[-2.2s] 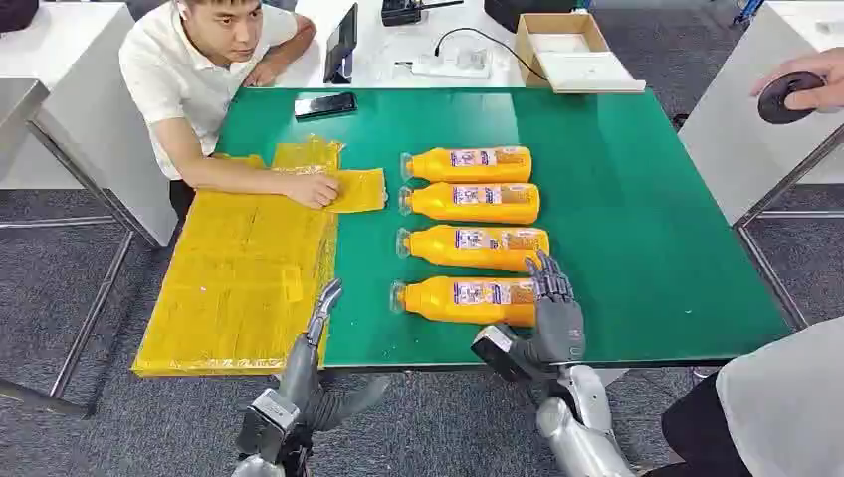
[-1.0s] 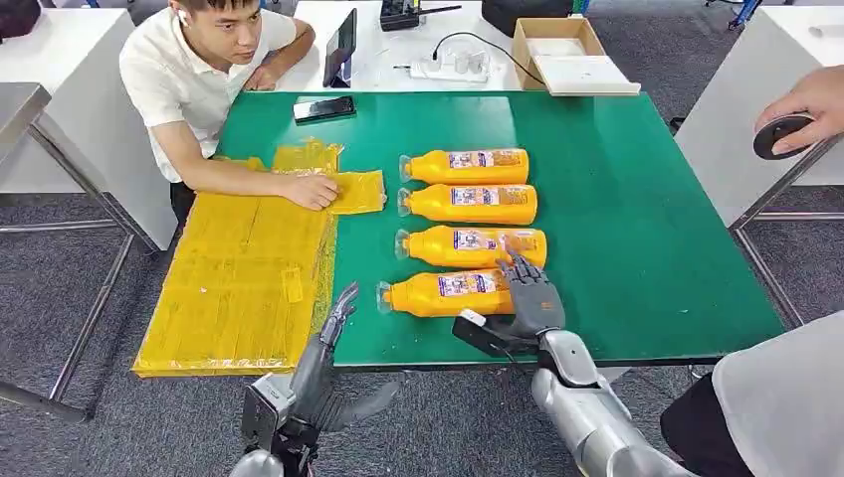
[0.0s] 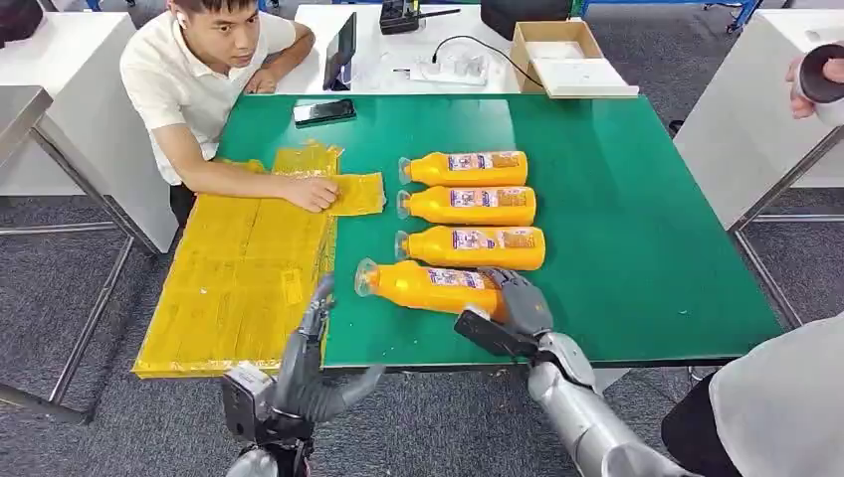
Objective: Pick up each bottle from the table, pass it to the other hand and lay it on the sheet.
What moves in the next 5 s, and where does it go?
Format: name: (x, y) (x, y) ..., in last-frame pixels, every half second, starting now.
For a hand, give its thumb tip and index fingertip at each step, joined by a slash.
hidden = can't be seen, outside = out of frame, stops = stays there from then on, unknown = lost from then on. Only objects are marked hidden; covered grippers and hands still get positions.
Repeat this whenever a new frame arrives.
orange detergent bottle: (437, 289) (446, 284) (443, 279) (344, 323) (310, 323) (304, 327) (305, 323) (298, 301) (283, 271) (293, 273) (293, 275)
black and white handheld controller: (823, 82) (837, 86) hidden hidden hidden hidden hidden hidden hidden (735, 200) (769, 177)
left robot hand: (382, 368)/(330, 275) (348, 352)/(293, 280) (364, 368)/(322, 289) (369, 362)/(330, 295) (340, 340)/(303, 269) (335, 339)/(306, 278) (334, 332)/(294, 280) (323, 313)/(278, 267) (307, 297)/(272, 246) (312, 305)/(324, 248) (311, 307)/(327, 249)
right robot hand: (479, 318)/(480, 270) (478, 328)/(495, 278) (466, 329)/(487, 273) (388, 365)/(400, 300) (343, 381)/(353, 318) (338, 388)/(349, 321) (334, 399)/(350, 317) (348, 406)/(365, 307) (387, 392)/(400, 297) stops
standing person's hand: (824, 70)/(787, 76) (839, 82)/(811, 75) outside outside outside outside outside outside (815, 207)/(802, 238) (713, 188)/(687, 199) (749, 165)/(716, 177)

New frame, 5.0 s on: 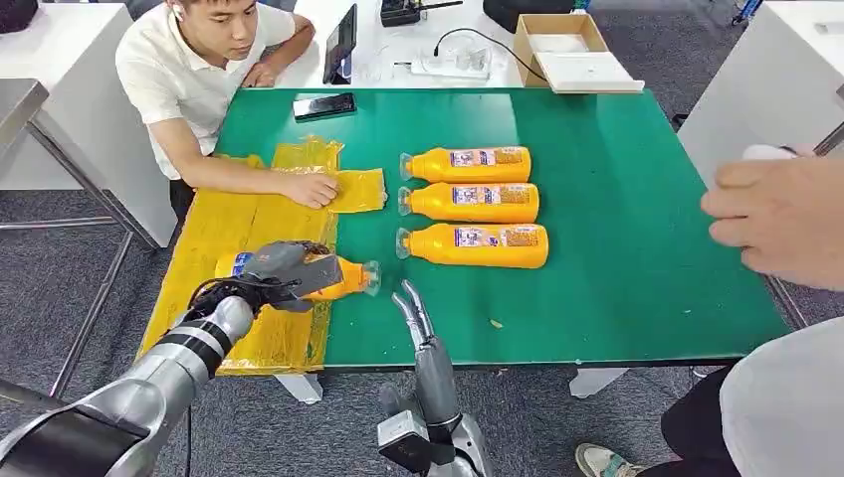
orange detergent bottle: (293, 275) (297, 274) (298, 275) (298, 278) (298, 277) (270, 231) (282, 179) (291, 137) stops
orange detergent bottle: (476, 246) (476, 246) (476, 246) (483, 264) (494, 294) (496, 295) (495, 294) (494, 293) (492, 288) (490, 286) (476, 288)
black and white handheld controller: (769, 177) hidden hidden hidden (827, 95) (814, 67) (774, 88) (738, 112) (726, 140) (732, 139) (764, 106)
left robot hand: (311, 307)/(327, 249) (333, 303)/(332, 226) (351, 286)/(314, 209) (339, 288)/(276, 213) (314, 303)/(239, 228) (316, 303)/(243, 229) (321, 305)/(250, 231) (325, 307)/(258, 231) (334, 305)/(272, 227) (341, 305)/(284, 226) (336, 304)/(280, 232)
right robot hand: (384, 387)/(394, 294) (386, 387)/(396, 296) (390, 391)/(400, 301) (412, 384)/(422, 302) (444, 370)/(455, 298) (500, 347)/(500, 282) (512, 333)/(518, 267) (521, 321)/(532, 255) (519, 314)/(526, 259) (517, 313)/(522, 264) (504, 319)/(512, 268)
seated person's left-side hand: (336, 182)/(336, 194) (336, 181)/(336, 193) (367, 199)/(373, 212) (401, 229)/(406, 252) (421, 258)/(419, 295) (331, 215)/(332, 242) (330, 193)/(326, 212) (329, 176)/(323, 188) stops
seated person's right-side hand: (249, 75)/(244, 86) (247, 74)/(241, 84) (248, 74)/(253, 89) (251, 76)/(264, 95) (255, 80)/(266, 99) (256, 74)/(262, 92) (257, 82)/(259, 98) (251, 69)/(252, 73) (239, 26)/(246, 10) (244, 13)/(253, 9) (248, 11)/(256, 12)
standing person's hand: (749, 165)/(716, 177) outside outside outside (828, 111)/(799, 78) (799, 82)/(782, 51) (760, 101)/(742, 77) (724, 125)/(708, 103) (714, 153)/(701, 128) (721, 149)/(706, 128) (757, 107)/(736, 95)

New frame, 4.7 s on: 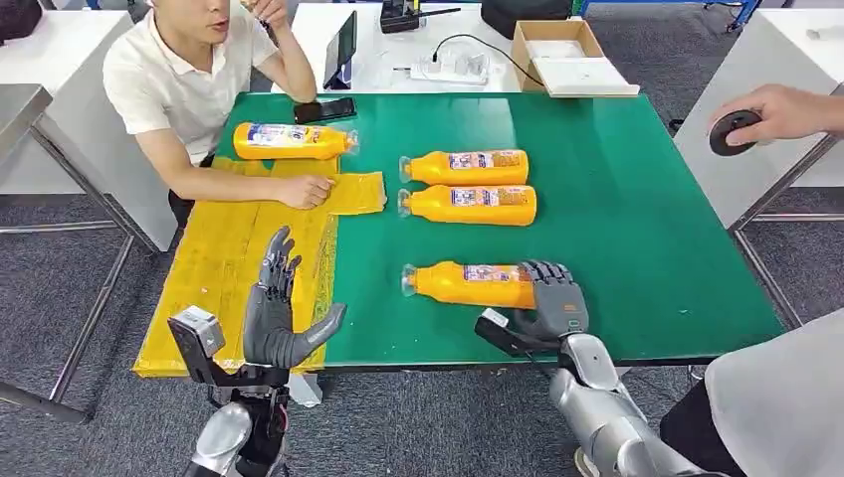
orange detergent bottle: (489, 286) (468, 290) (458, 283) (464, 271) (462, 257) (405, 265) (353, 283) (323, 297) (293, 311) (279, 304) (264, 297)
black and white handheld controller: (737, 132) (782, 89) (819, 72) hidden hidden hidden hidden hidden hidden hidden (736, 264)
left robot hand: (343, 306)/(287, 227) (332, 303)/(274, 236) (324, 299)/(263, 240) (304, 296)/(237, 248) (334, 321)/(286, 266) (375, 344)/(339, 280) (373, 342)/(340, 281) (358, 332)/(330, 276) (343, 321)/(320, 271) (313, 321)/(289, 270) (282, 321)/(258, 268)
right robot hand: (516, 314)/(521, 264) (497, 322)/(507, 271) (489, 318)/(505, 266) (494, 307)/(515, 259) (486, 299)/(517, 252) (438, 309)/(468, 253) (393, 329)/(421, 263) (364, 349)/(394, 274) (335, 369)/(368, 286) (384, 374)/(409, 297) (434, 380)/(450, 309)
seated person's right-side hand: (247, 7)/(256, 11) (248, 14)/(257, 12) (248, 19)/(256, 13) (244, 22)/(251, 16) (239, 26)/(246, 21) stops
standing person's hand: (727, 140)/(711, 121) (777, 86)/(752, 78) (821, 67)/(791, 61) (840, 79)/(824, 85) outside outside outside outside outside outside (725, 250)/(690, 261)

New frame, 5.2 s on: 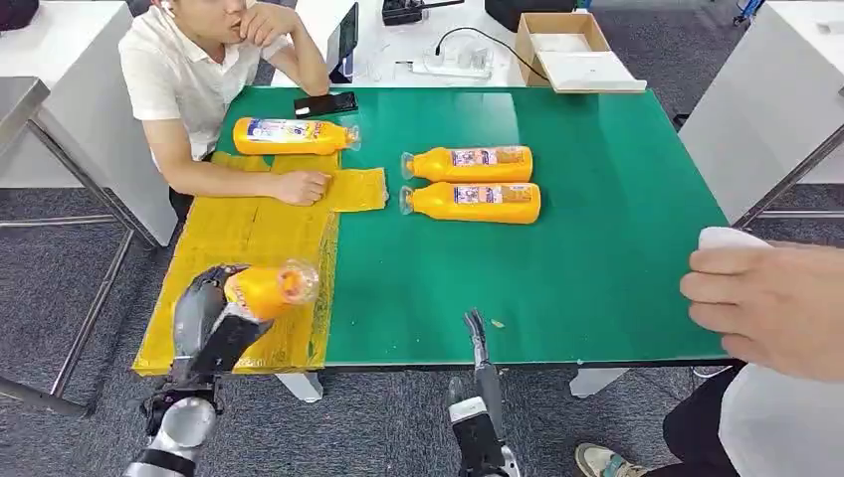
orange detergent bottle: (259, 294) (274, 293) (282, 286) (282, 286) (282, 286) (282, 286) (282, 286) (282, 265) (283, 212) (283, 170) (283, 170)
orange detergent bottle: (473, 203) (473, 203) (473, 203) (473, 203) (477, 210) (476, 245) (472, 292) stops
black and white handheld controller: (736, 264) (698, 256) (798, 195) hidden hidden hidden hidden (819, 85) (795, 84) (771, 89) (749, 120)
left robot hand: (270, 321)/(245, 268) (285, 320)/(290, 264) (295, 311)/(298, 240) (346, 318)/(324, 240) (305, 294)/(263, 218) (290, 298)/(234, 225) (313, 329)/(253, 255) (331, 338)/(269, 254) (342, 338)/(281, 251) (352, 338)/(292, 249) (358, 335)/(304, 247)
right robot hand: (454, 382)/(467, 314) (435, 374)/(438, 307) (423, 370)/(423, 310) (421, 370)/(423, 312) (425, 369)/(450, 303) (454, 361)/(486, 296) (468, 355)/(500, 289) (444, 353)/(485, 276) (485, 335)/(514, 265) (517, 321)/(534, 255) (509, 320)/(523, 252)
seated person's left-side hand: (330, 177)/(324, 187) (331, 178)/(326, 188) (330, 181)/(326, 191) (330, 177)/(324, 188) (391, 188)/(392, 201) (421, 224)/(427, 238) (409, 266)/(413, 281) (387, 245)/(385, 262) (350, 197)/(343, 218) (320, 172)/(311, 194) (320, 233)/(316, 248)
seated person's right-side hand: (241, 30)/(248, 24) (252, 45)/(261, 33) (260, 16)/(268, 9) (257, 13)/(251, 4) outside outside outside (273, 19)/(287, 20) (244, 19)/(258, 24) (220, 22)/(234, 29) (220, 35)/(230, 35)
standing person's hand: (725, 250)/(690, 261) (688, 242)/(655, 256) (778, 188)/(741, 194) outside outside outside outside (825, 97)/(796, 67) (794, 96)/(766, 69) (765, 101)/(739, 77) (745, 132)/(721, 107)

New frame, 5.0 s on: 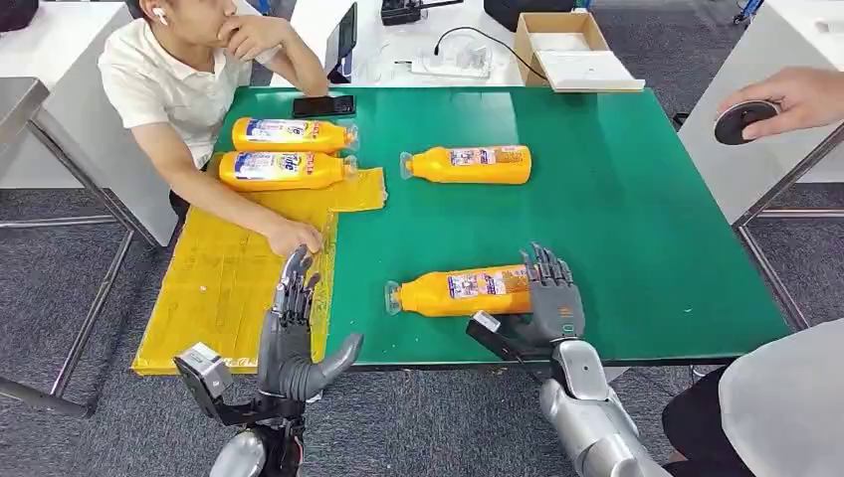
orange detergent bottle: (471, 291) (467, 287) (467, 285) (466, 285) (439, 285) (426, 286) (419, 286) (408, 287) (395, 286) (376, 301) (357, 310)
black and white handheld controller: (748, 123) (725, 148) (720, 153) (744, 130) (787, 109) (800, 108) (811, 126) (820, 161) (838, 185) hidden hidden
left robot hand: (359, 335)/(305, 246) (364, 335)/(311, 246) (364, 335)/(315, 245) (363, 336)/(314, 246) (357, 330)/(304, 243) (358, 322)/(313, 261) (359, 327)/(320, 286) (364, 325)/(334, 276) (369, 330)/(343, 274) (385, 335)/(349, 265) (389, 334)/(345, 255)
right robot hand: (509, 320)/(522, 252) (498, 315)/(504, 259) (498, 312)/(505, 263) (496, 315)/(505, 266) (479, 323)/(485, 276) (464, 328)/(476, 279) (455, 328)/(468, 279) (447, 330)/(458, 279) (424, 332)/(436, 282) (406, 342)/(411, 289) (390, 349)/(391, 293)
seated person's right-side hand: (220, 36)/(229, 36) (224, 40)/(233, 40) (236, 47)/(243, 45) (236, 54)/(244, 51) (253, 31)/(257, 28) (255, 38)/(261, 38) (243, 49)/(249, 46) stops
standing person's hand: (744, 134)/(720, 109) (719, 159)/(700, 136) (717, 161)/(696, 141) (749, 131)/(718, 124) (797, 107)/(754, 102) (814, 107)/(768, 100) (825, 124)/(776, 117) (837, 158)/(782, 152) (841, 162)/(804, 169) outside outside

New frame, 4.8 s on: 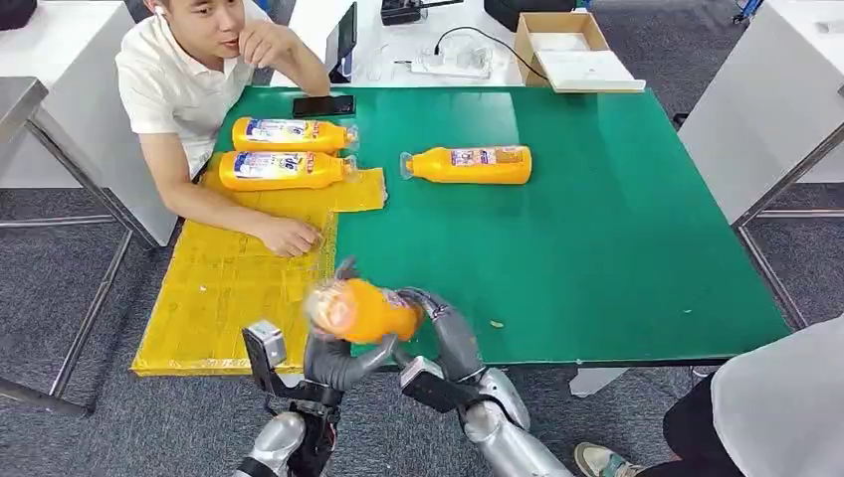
orange detergent bottle: (365, 311) (348, 309) (339, 307) (340, 307) (340, 315) (313, 293) (283, 276) (256, 264) (256, 265) (274, 277) (275, 276)
black and white handheld controller: hidden hidden hidden hidden hidden hidden hidden (765, 260) (807, 246) (807, 249) hidden
left robot hand: (394, 337)/(352, 260) (384, 330)/(337, 250) (378, 323)/(329, 251) (378, 323)/(330, 267) (377, 335)/(330, 280) (341, 318)/(298, 261) (306, 302)/(284, 245) (277, 289)/(277, 233) (278, 293)/(281, 236) (297, 307)/(305, 233) (316, 302)/(312, 226)
right robot hand: (397, 348)/(397, 293) (383, 351)/(384, 293) (373, 354)/(376, 292) (369, 363)/(376, 292) (366, 385)/(372, 296) (360, 407)/(356, 315) (358, 412)/(350, 321) (356, 414)/(347, 321) (340, 423)/(344, 323) stops
seated person's left-side hand: (320, 233)/(315, 244) (320, 233)/(317, 244) (320, 233)/(317, 243) (316, 223)/(312, 233) (306, 201)/(301, 211) (219, 189)/(217, 200) (197, 184)/(194, 197) (202, 181)/(196, 194) stops
seated person's right-side hand: (239, 47)/(245, 46) (242, 49)/(249, 49) (248, 50)/(255, 50) (253, 48)/(259, 47) (248, 47)/(255, 46) (241, 45)/(251, 46) (252, 27)/(255, 26) (268, 4)/(260, 0) stops
standing person's hand: outside outside outside outside outside outside outside (758, 245)/(712, 260) (796, 233)/(750, 248) (794, 235)/(746, 248) outside

